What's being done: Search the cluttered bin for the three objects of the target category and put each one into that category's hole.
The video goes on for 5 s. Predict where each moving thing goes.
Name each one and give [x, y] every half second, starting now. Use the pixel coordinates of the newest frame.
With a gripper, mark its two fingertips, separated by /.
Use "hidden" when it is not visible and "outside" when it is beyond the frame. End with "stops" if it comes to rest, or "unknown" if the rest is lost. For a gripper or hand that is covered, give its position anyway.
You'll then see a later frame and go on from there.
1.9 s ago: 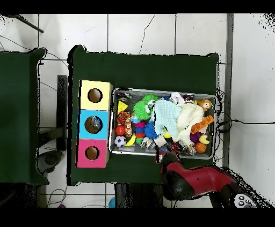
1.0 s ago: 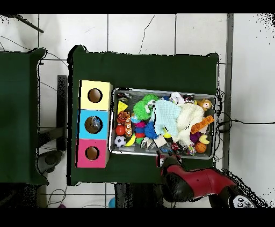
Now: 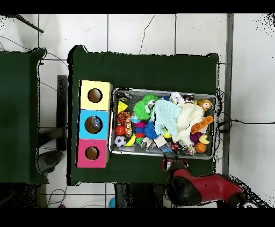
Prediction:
gripper: [168, 155]/[176, 155] [167, 156]/[175, 156] [168, 156]/[175, 156] [171, 157]/[179, 158] [175, 160]/[182, 161] [169, 158]/[177, 159] [169, 157]/[177, 157] [169, 156]/[177, 157] [173, 149]/[181, 151] [176, 144]/[184, 145] [170, 142]/[178, 143]

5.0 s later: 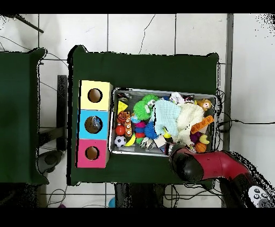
gripper: [170, 142]/[178, 143] [166, 142]/[174, 143] [167, 144]/[175, 145] [165, 145]/[173, 146] [165, 144]/[173, 144] [166, 144]/[174, 144] stops

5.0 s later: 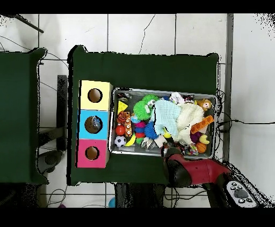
gripper: [167, 143]/[175, 144] [167, 143]/[175, 144] [171, 142]/[171, 142] [171, 142]/[171, 142] [173, 142]/[173, 142] [175, 145]/[175, 145] [177, 145]/[177, 145] [177, 143]/[179, 144] [174, 143]/[182, 144] [173, 143]/[181, 144] [169, 142]/[178, 144]

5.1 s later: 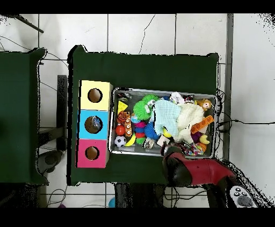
blue plastic cup: hidden [0, 126] [2, 126] [6, 125] [15, 127] [22, 128] [16, 127] [12, 126] [11, 126] [13, 126] [16, 127]
gripper: [169, 142]/[177, 144] [167, 144]/[175, 145] [169, 149]/[177, 151] [168, 151]/[176, 152] [165, 151]/[172, 151] [164, 150]/[172, 150] [166, 151]/[174, 151] [168, 151]/[176, 152] [162, 151]/[170, 151] [160, 151]/[168, 150] [166, 151]/[173, 151]

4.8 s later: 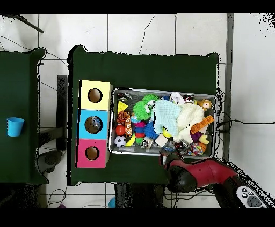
gripper: [163, 151]/[171, 151] [168, 152]/[175, 152] [165, 150]/[172, 149] [166, 149]/[174, 149] [169, 147]/[176, 147] [169, 144]/[177, 145] [170, 141]/[177, 141] [166, 139]/[173, 139] [166, 139]/[174, 138] [169, 138]/[171, 138] [171, 137]/[171, 137]

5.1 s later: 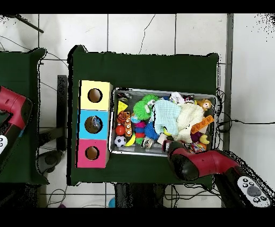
blue plastic cup: [18, 128] [18, 128] [18, 128] [18, 128] hidden hidden hidden hidden [23, 136] stops
gripper: [171, 137]/[171, 137] [172, 138]/[172, 138] [176, 142]/[176, 142] [176, 142]/[178, 142] [171, 141]/[179, 142] [171, 142]/[179, 142] [173, 145]/[180, 146] [169, 149]/[177, 150] [165, 150]/[173, 150] stops

